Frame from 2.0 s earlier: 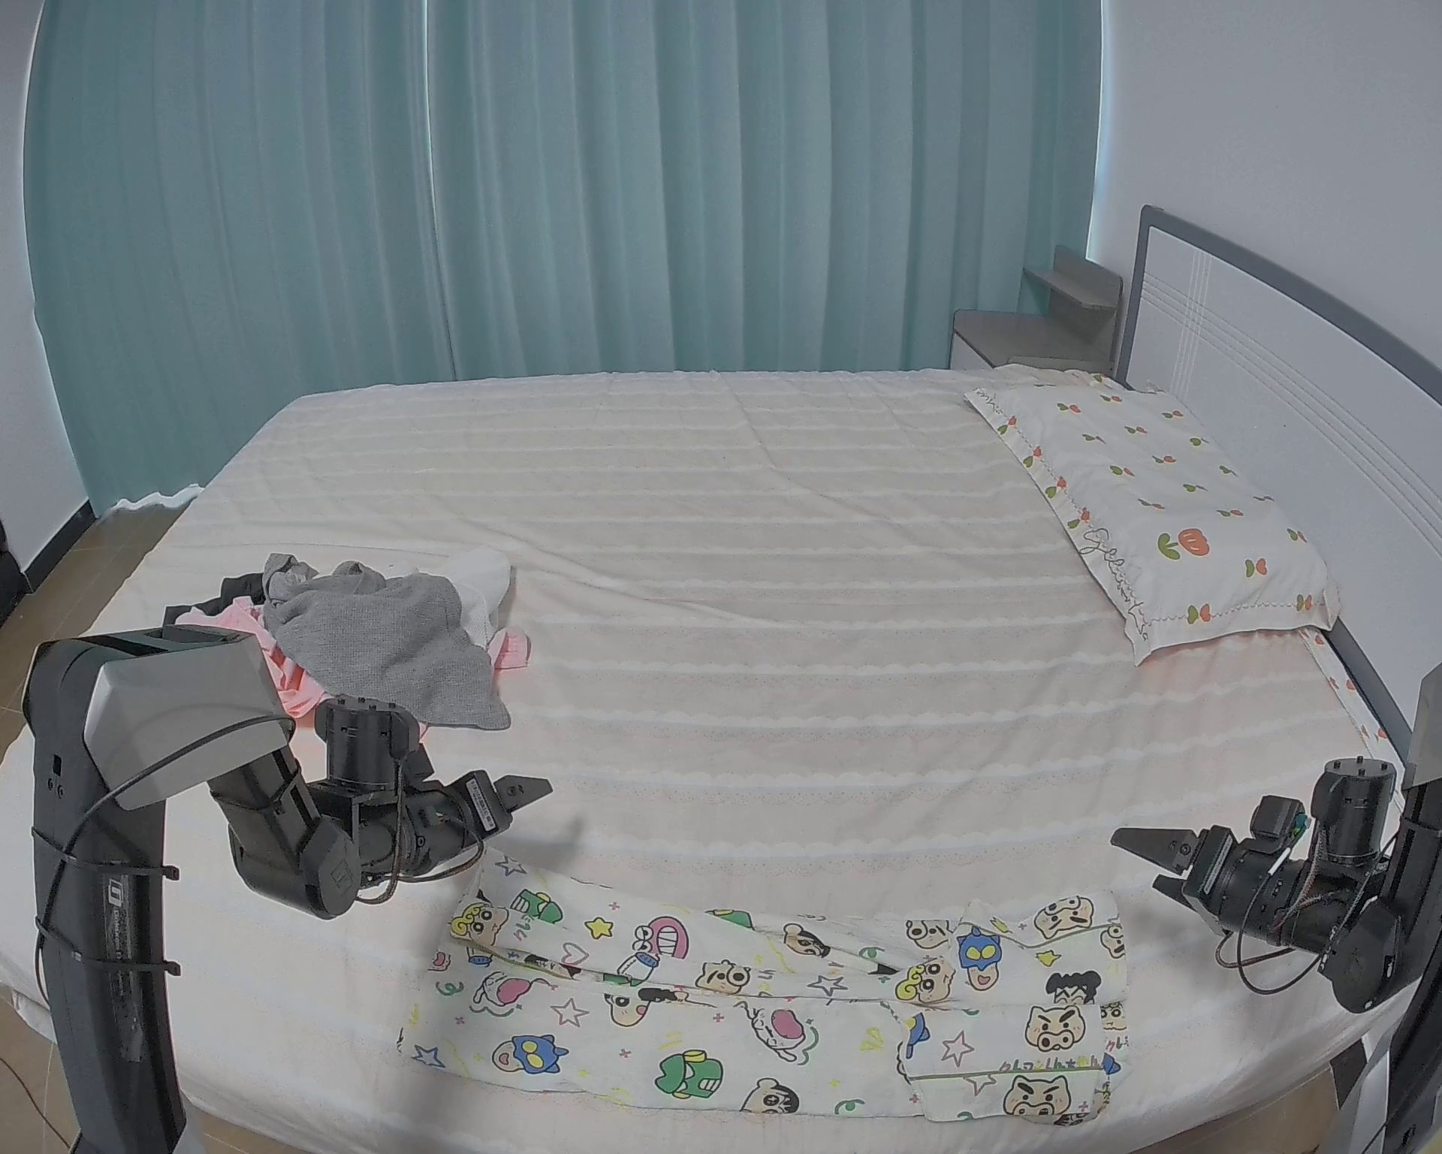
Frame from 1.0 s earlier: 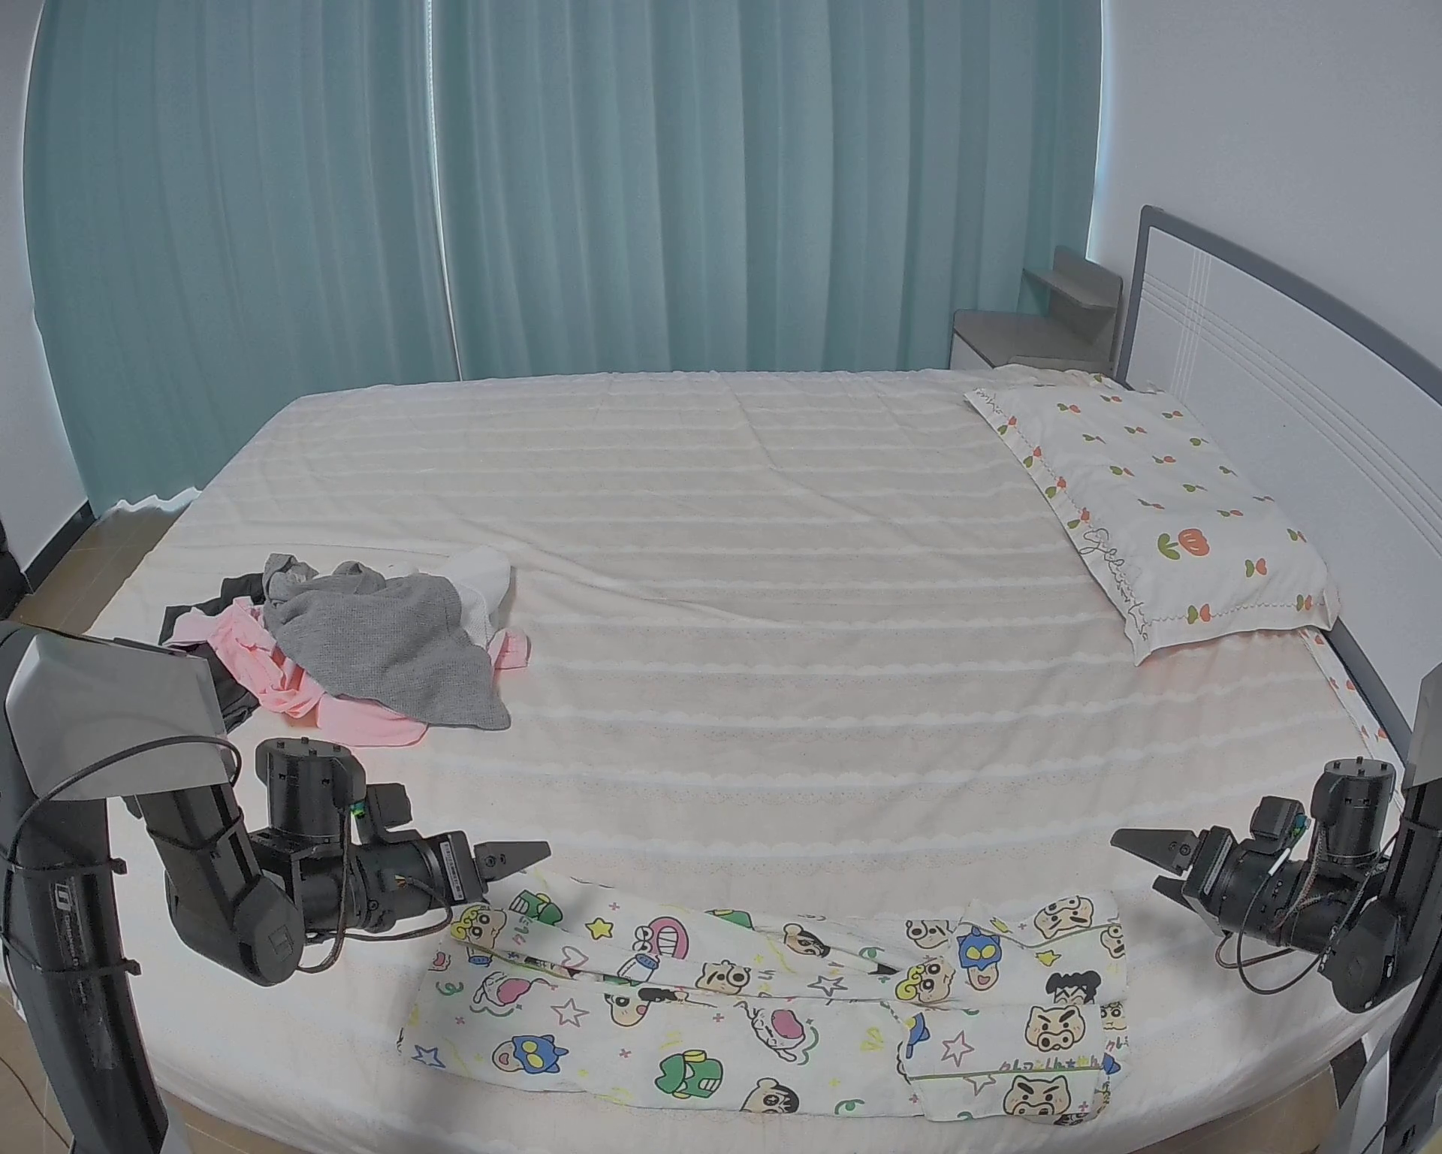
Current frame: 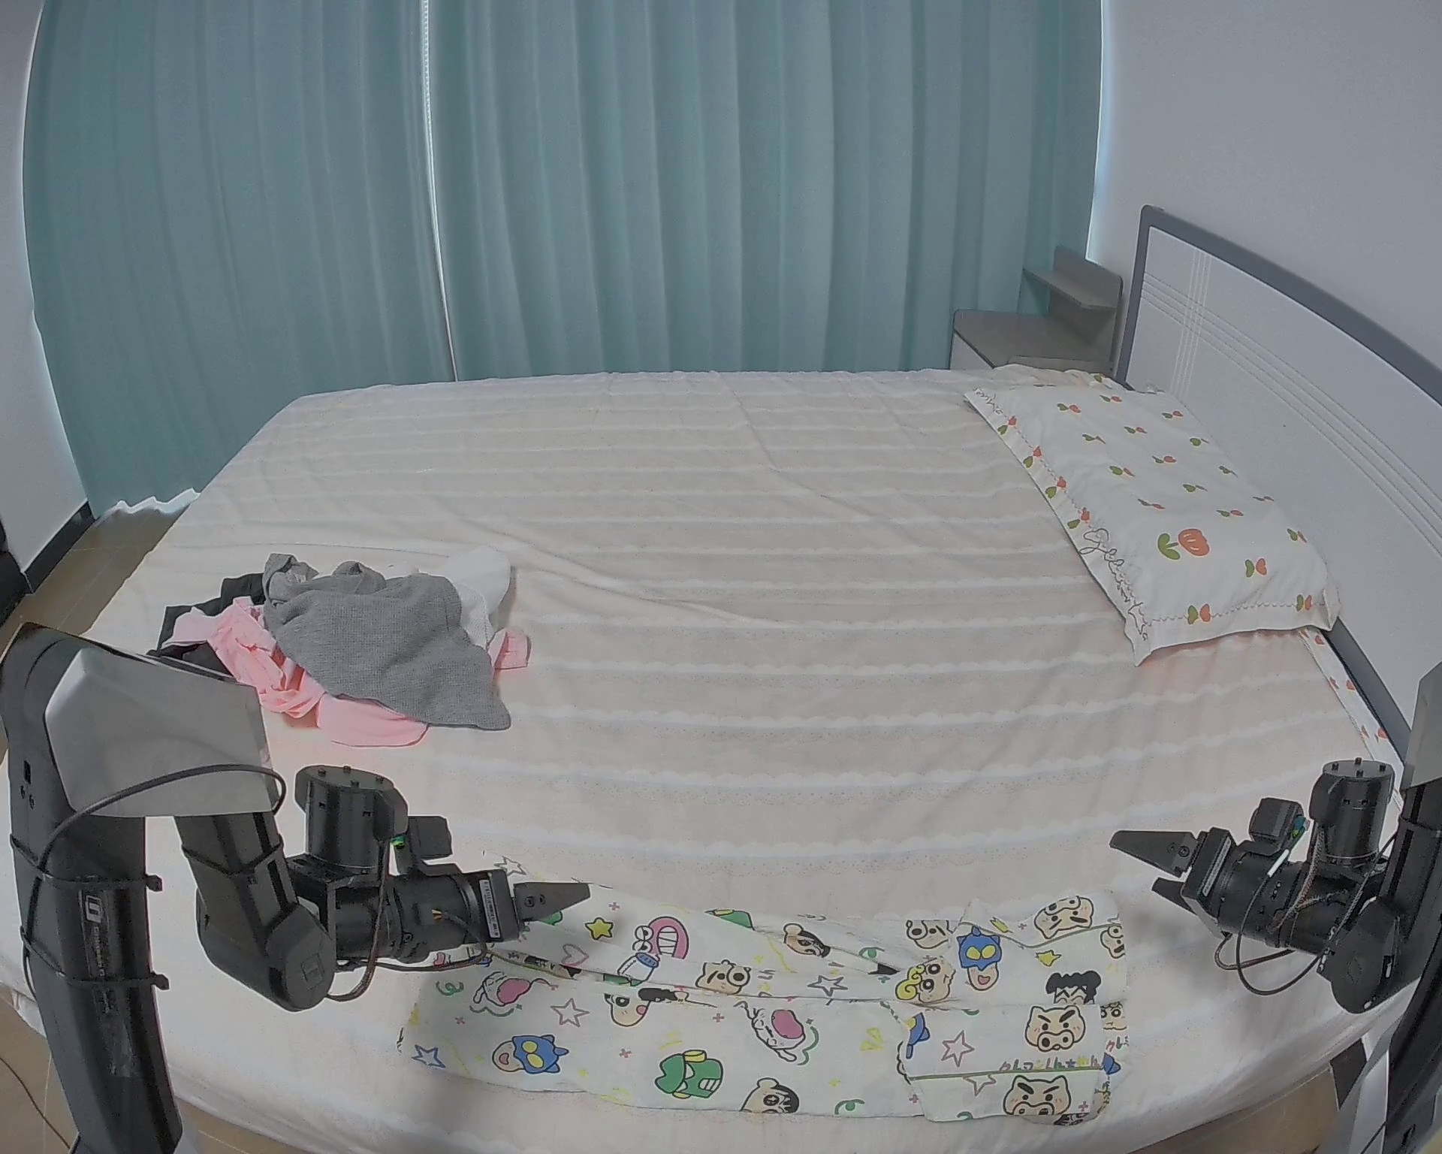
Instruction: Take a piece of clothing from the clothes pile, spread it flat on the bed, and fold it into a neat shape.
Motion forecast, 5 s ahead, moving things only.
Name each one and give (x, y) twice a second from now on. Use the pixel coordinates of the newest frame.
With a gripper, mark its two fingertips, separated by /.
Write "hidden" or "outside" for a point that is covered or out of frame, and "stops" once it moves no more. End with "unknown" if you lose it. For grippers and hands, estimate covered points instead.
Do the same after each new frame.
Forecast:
white cartoon-print garment: (771, 1003) (771, 1003) (770, 1003) (769, 1003) (768, 1003) (768, 1003) (768, 1003) (766, 1003) (719, 991) (660, 976) (563, 957)
robot's left gripper: (510, 897)/(588, 888) (530, 928)/(615, 924) (507, 949)/(595, 960) (480, 972)/(567, 994) (424, 936)/(509, 948) (429, 934)/(513, 954) (448, 953)/(534, 980) (485, 968)/(490, 969) (465, 950)/(470, 951) (371, 891)/(376, 891) (232, 841)/(236, 840)

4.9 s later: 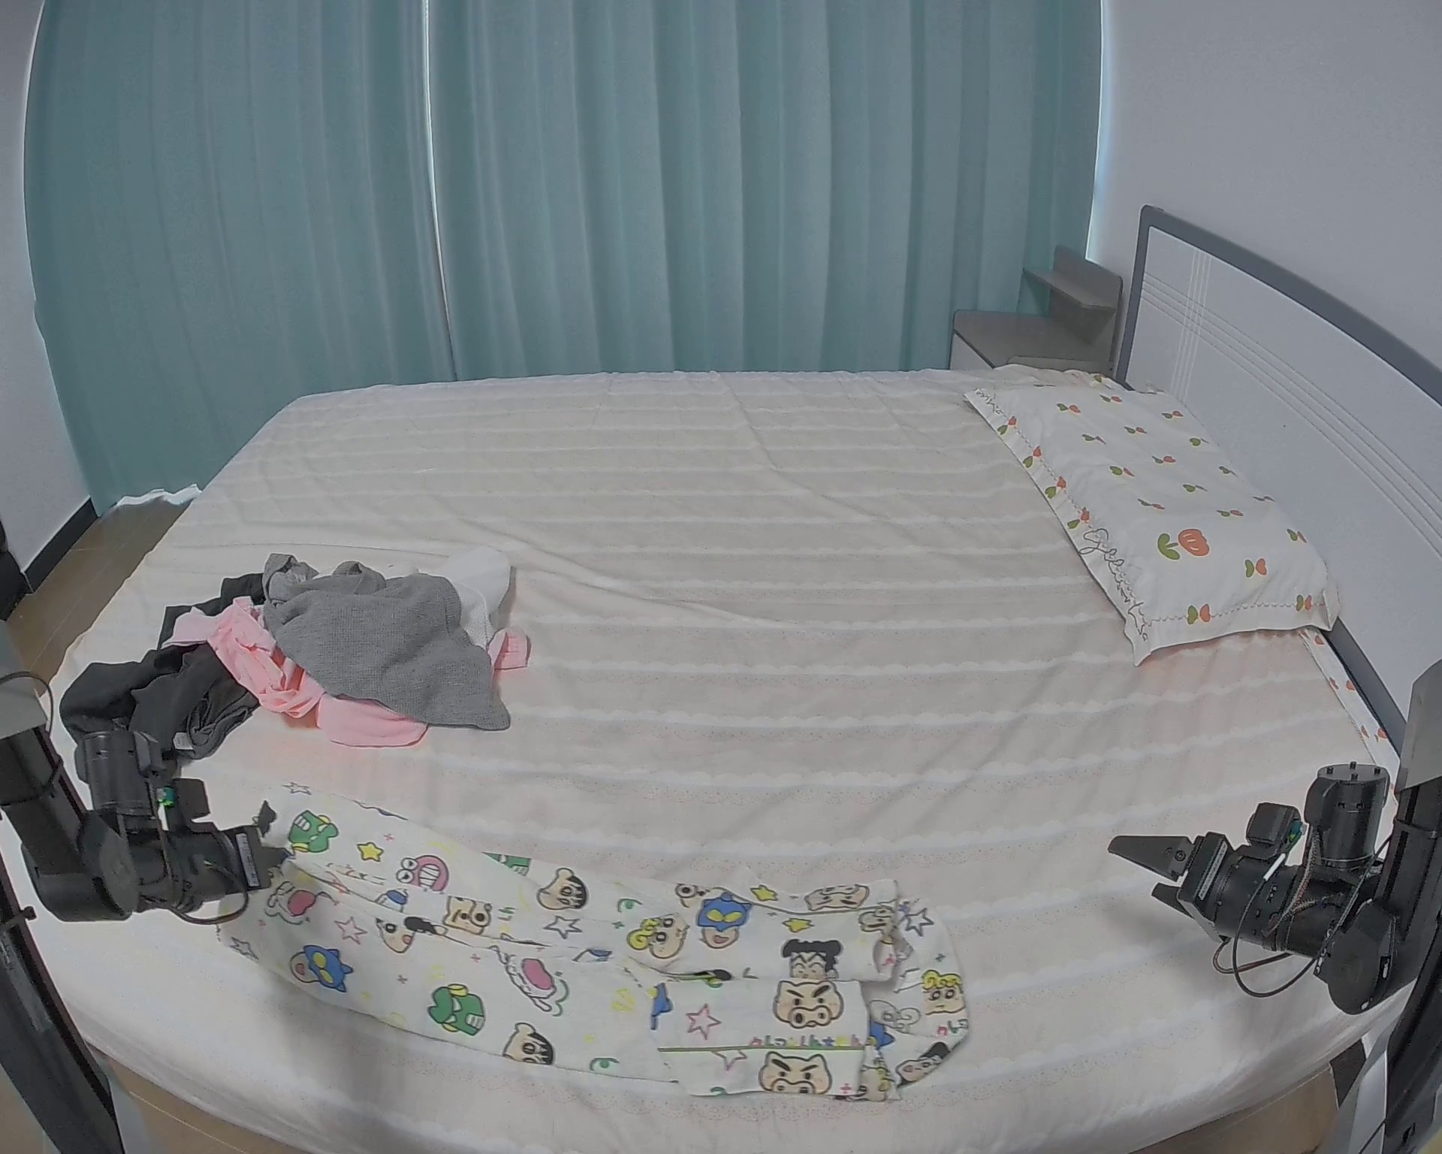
white cartoon-print garment: (597, 962) (452, 938) (415, 926) (482, 929) (532, 942) (543, 945) (549, 949) (551, 931) (588, 915) (649, 912) (709, 909)
robot's left gripper: (264, 854)/(267, 853) (134, 791)/(137, 789) (166, 769)/(171, 768) (363, 802)/(370, 800) (557, 820)/(564, 819) (610, 866)/(635, 864) (565, 884)/(691, 864) (526, 949)/(643, 897) (490, 941)/(582, 873) (457, 912)/(531, 830) (443, 890)/(510, 804)
robot's right gripper: (1115, 844)/(1156, 889) (1114, 846)/(1155, 891) (1114, 846)/(1155, 891) (1114, 846)/(1156, 891) (1114, 846)/(1156, 890) (1113, 847)/(1155, 891) (1112, 849)/(1154, 893) (1108, 856)/(1152, 899) (1090, 870)/(1136, 909) (1069, 873)/(1122, 907) (967, 901)/(1035, 914)

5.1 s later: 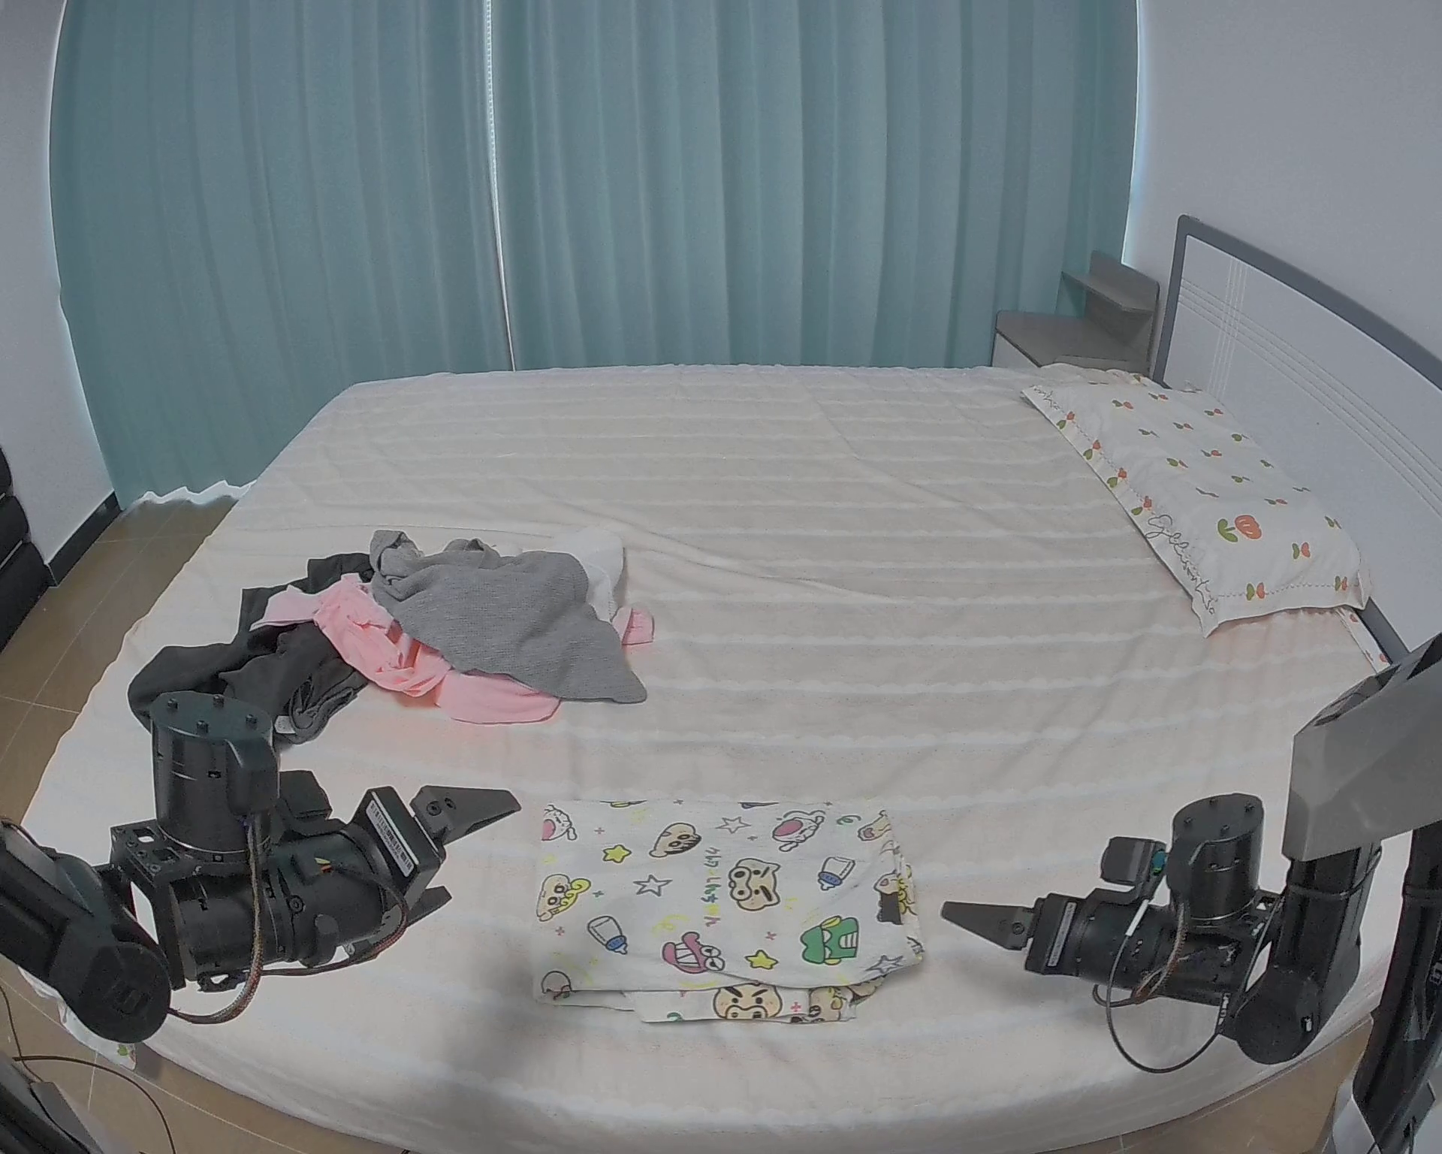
white cartoon-print garment: (721, 908) (771, 924) (771, 926) (782, 926) (784, 928) (786, 929) (786, 929) (786, 929) (790, 929) stops
robot's left gripper: (448, 895)/(514, 810) (486, 931)/(547, 858) (487, 958)/(550, 887) (487, 965)/(551, 896) (487, 967)/(552, 898) (492, 971)/(557, 902) (505, 985)/(569, 917) (512, 993)/(578, 927) stops
robot's right gripper: (938, 910)/(1009, 919) (890, 946)/(967, 942) (940, 963)/(950, 962) (972, 981)/(976, 981) (972, 1016)/(976, 1015) (935, 1015)/(1019, 986) (909, 858)/(990, 849) (901, 834)/(972, 834) (932, 831)/(934, 832) (960, 809)/(963, 809) (963, 807)/(965, 807)

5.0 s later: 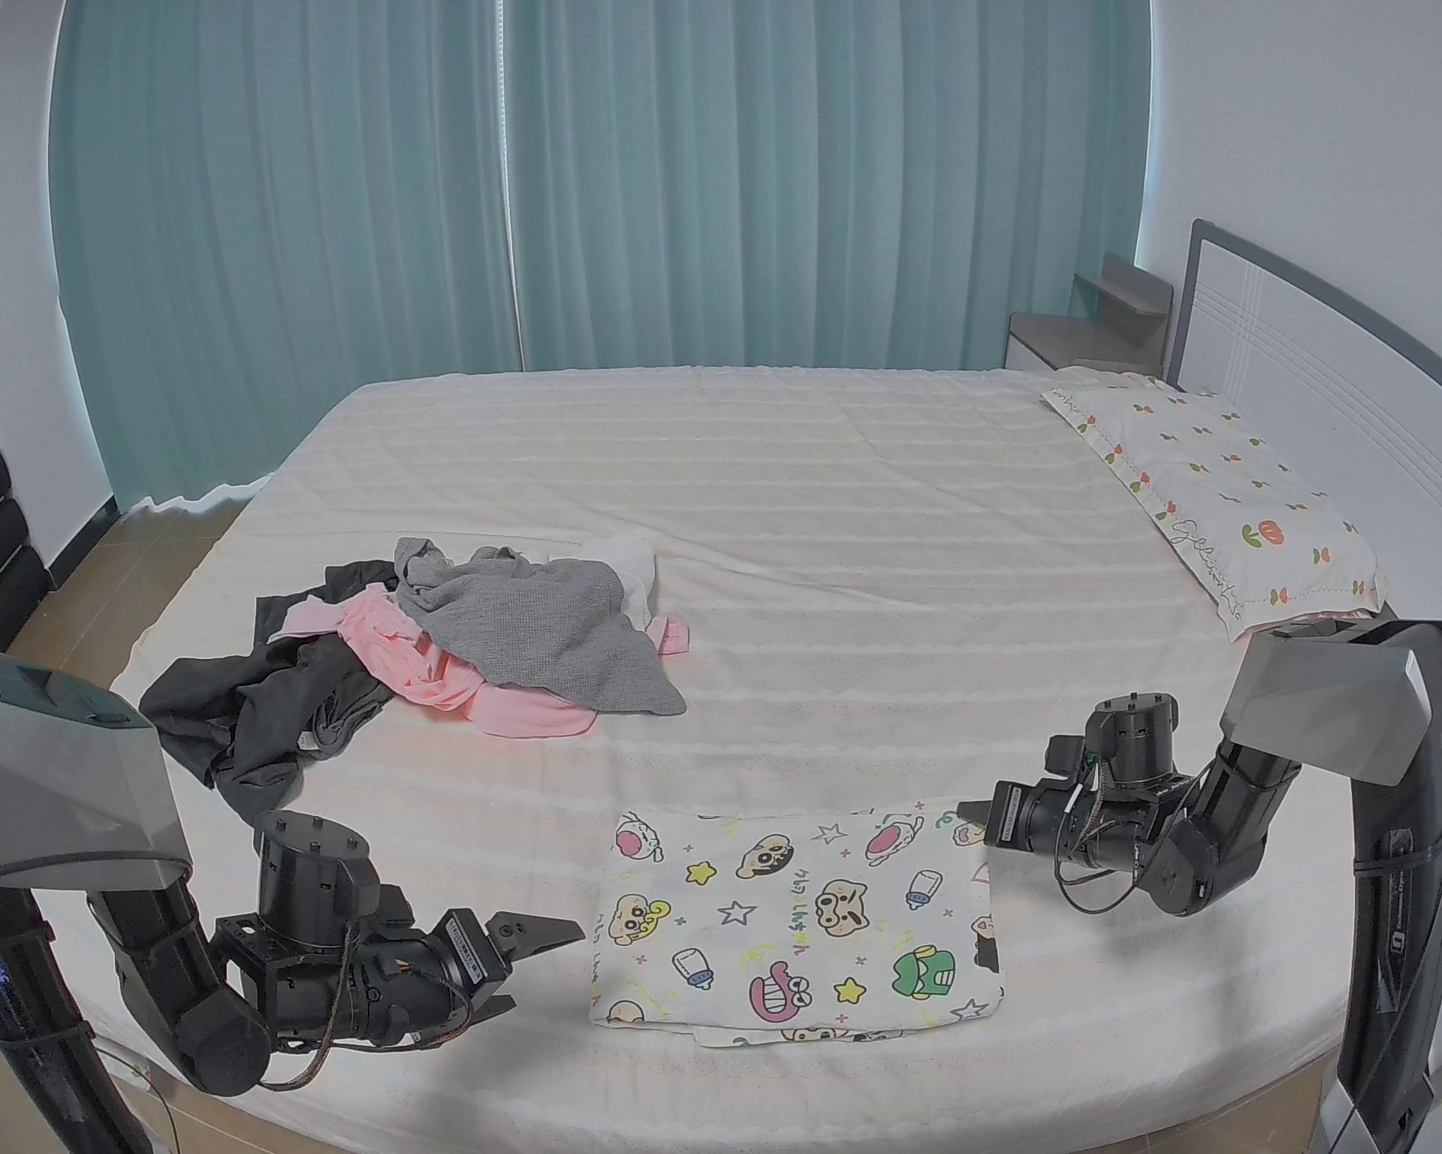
robot's left gripper: (511, 999)/(577, 934) (511, 998)/(578, 933) (526, 941)/(602, 882) (562, 919)/(653, 891) (611, 921)/(696, 900) (655, 906)/(663, 904) (655, 892)/(663, 890) (655, 889)/(663, 886) (651, 867)/(658, 865) (660, 868)/(668, 865) (668, 871)/(676, 869)
robot's right gripper: (963, 807)/(965, 807) (941, 811)/(987, 820) (927, 875)/(995, 884) (884, 905)/(957, 903) (873, 917)/(934, 913) (896, 903)/(900, 903) (901, 889)/(904, 889) (900, 886)/(904, 887) (899, 878)/(902, 878) (903, 874)/(907, 874) (911, 874)/(915, 874)

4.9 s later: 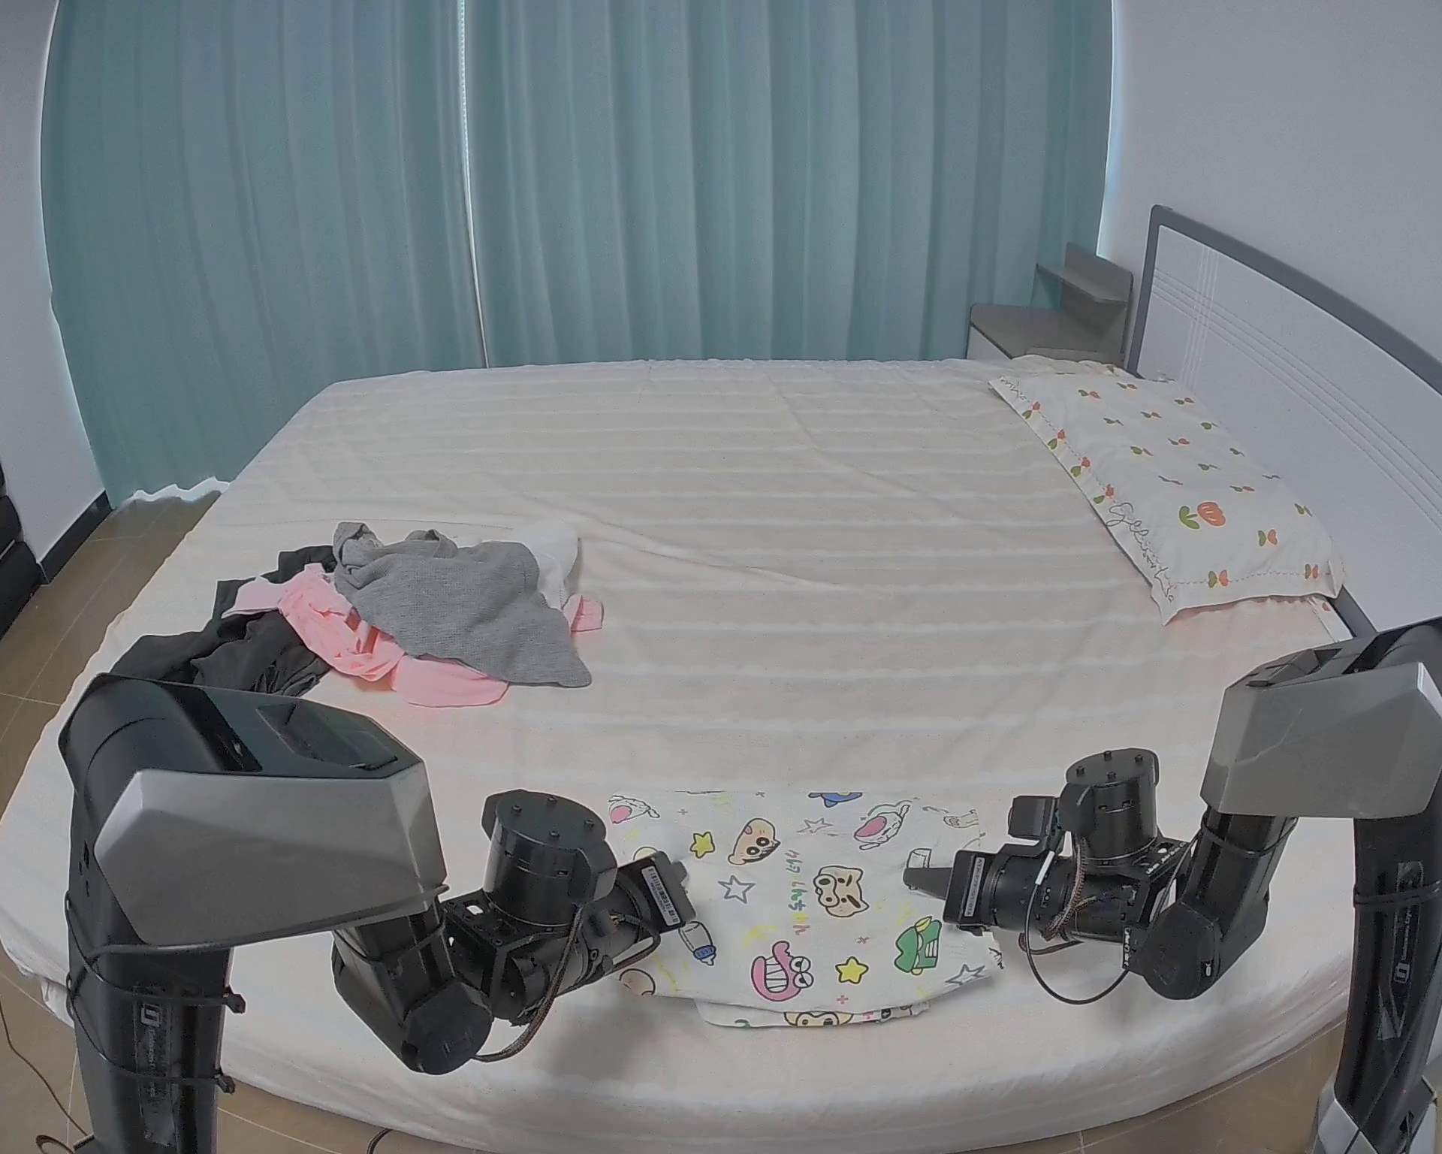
robot's left gripper: (668, 871)/(675, 868) (671, 874)/(679, 871) (666, 884)/(674, 881) (655, 895)/(674, 888) (592, 927)/(686, 898) (561, 929)/(652, 899) (537, 908)/(624, 871) (457, 842)/(536, 793) (344, 729)/(426, 677) (180, 740)/(266, 708) (57, 842)/(137, 866)
robot's right gripper: (910, 872)/(914, 873) (915, 878)/(919, 878) (914, 880)/(918, 880) (889, 891)/(941, 895) (916, 951)/(994, 932) (947, 950)/(1024, 919) (930, 869)/(1008, 858) (957, 845)/(1038, 837) (1060, 726)/(1143, 731) (1211, 695)/(1283, 696) (1302, 898)/(1374, 844)

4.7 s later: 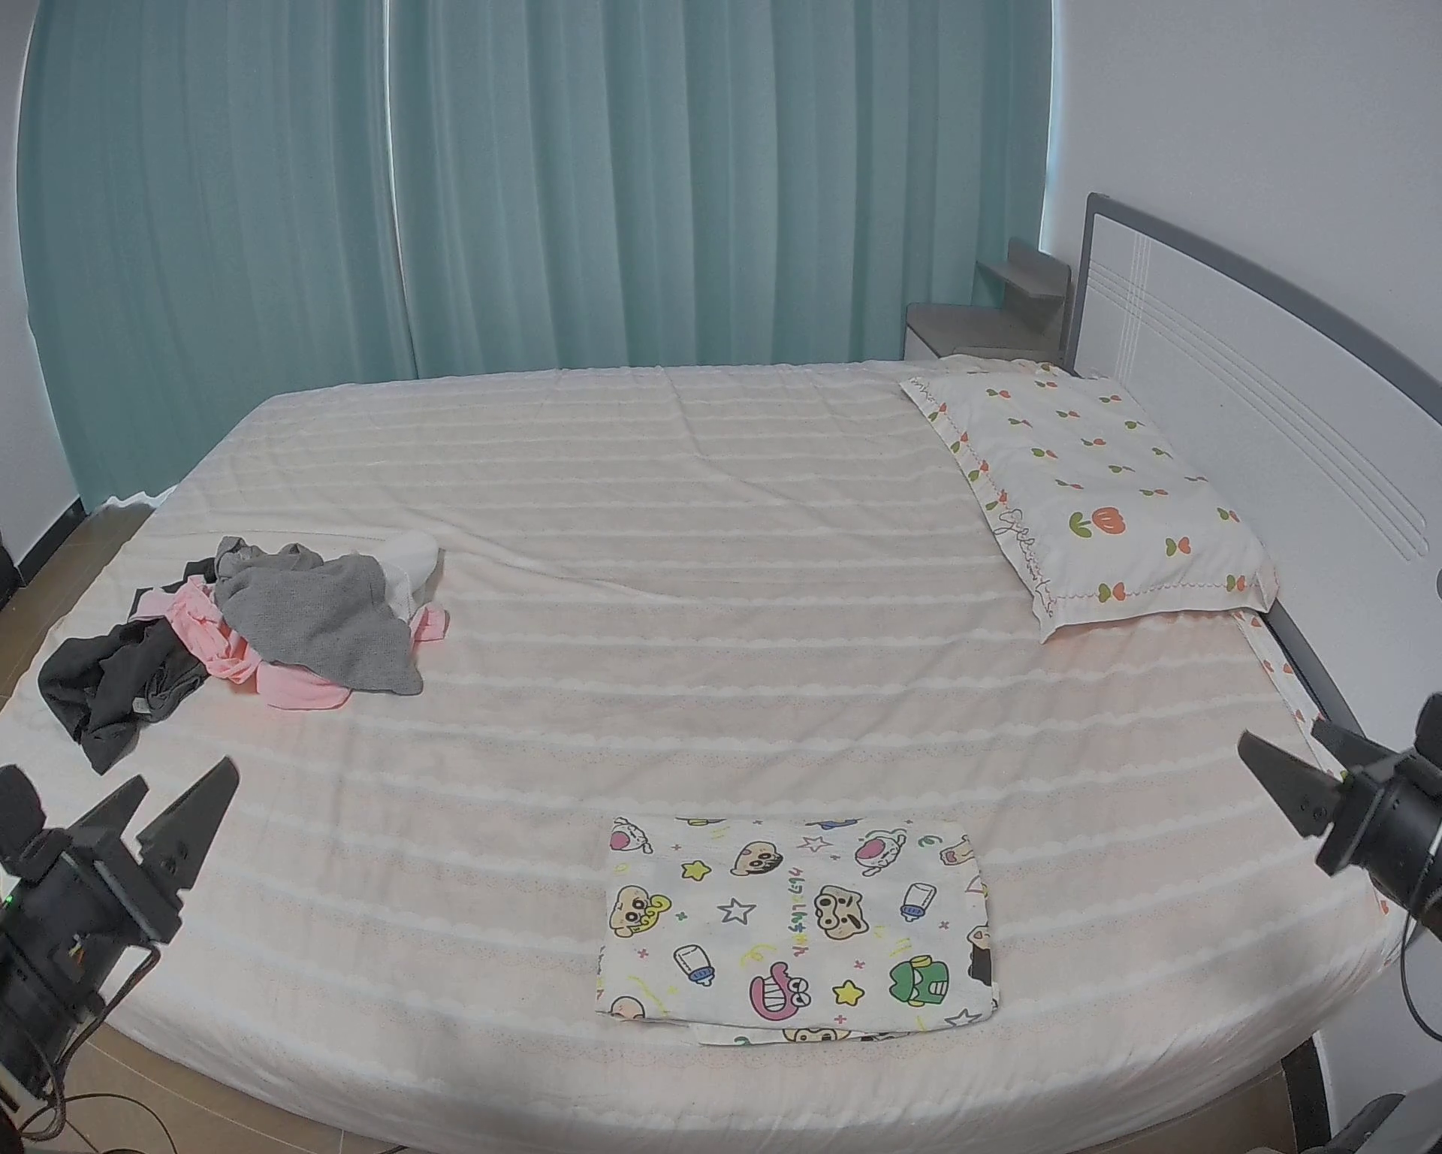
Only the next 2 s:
robot's left gripper: (132, 796)/(217, 786) (7, 864)/(88, 901) outside/(56, 926) (46, 951)/(146, 997) (81, 966)/(187, 1032)
robot's right gripper: (1255, 758)/(1325, 743) (1339, 943)/(1415, 868) (1341, 995)/(1432, 926) (1338, 1000)/(1428, 935) (1403, 945)/outside

